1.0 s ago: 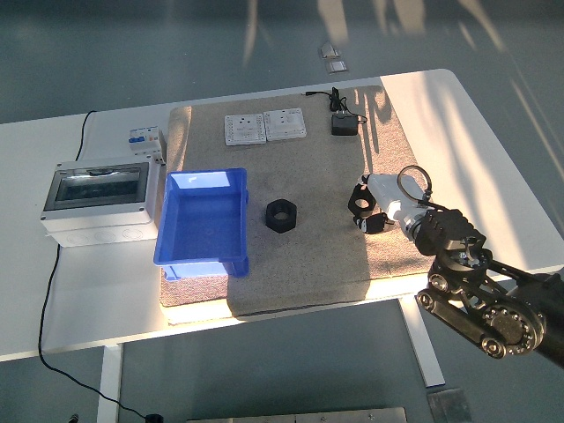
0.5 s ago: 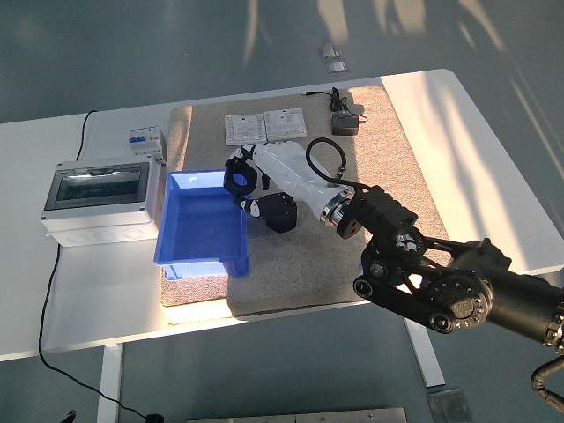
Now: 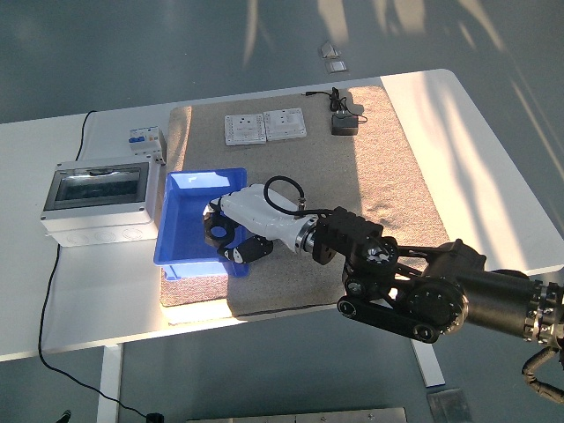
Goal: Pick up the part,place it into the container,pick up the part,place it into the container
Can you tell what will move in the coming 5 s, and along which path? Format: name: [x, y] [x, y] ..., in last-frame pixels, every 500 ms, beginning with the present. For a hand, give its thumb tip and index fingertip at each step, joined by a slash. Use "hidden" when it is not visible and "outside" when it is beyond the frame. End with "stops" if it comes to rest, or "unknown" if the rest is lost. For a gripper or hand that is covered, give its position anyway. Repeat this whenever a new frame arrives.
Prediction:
black hex nut: [219, 230] [221, 250] [198, 249] stops
black hex nut: [281, 216] [281, 216] [281, 216] [281, 216] [281, 216] [280, 218] [279, 224] [282, 227] [287, 215] [264, 181] [214, 222]
white and black robot hand: [219, 250]/[205, 218] [226, 249]/[206, 217] [263, 187]/[247, 156] [284, 226]/[275, 190] [274, 240]/[277, 195] [269, 247]/[274, 199] [270, 243]/[270, 206] [274, 240]/[274, 211] [279, 227]/[280, 197] [256, 195]/[258, 160] [211, 241]/[202, 204]

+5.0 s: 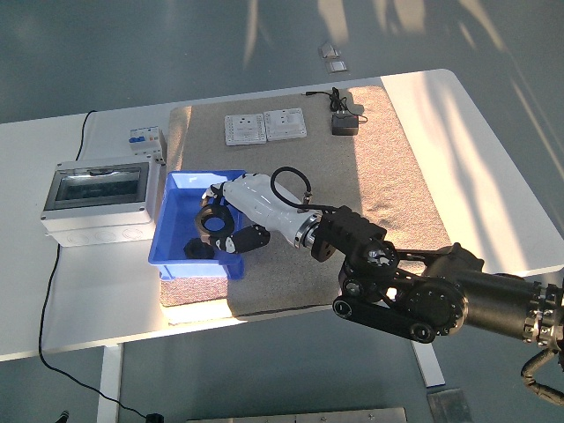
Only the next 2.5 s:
black hex nut: [198, 251] [182, 255] stops
black hex nut: [214, 222] [221, 245] stops
white and black robot hand: [211, 241]/[202, 204] [227, 235]/[204, 203] [306, 157]/[304, 109] [435, 160]/[446, 135] [490, 168]/[513, 143] [503, 181]/[528, 156]

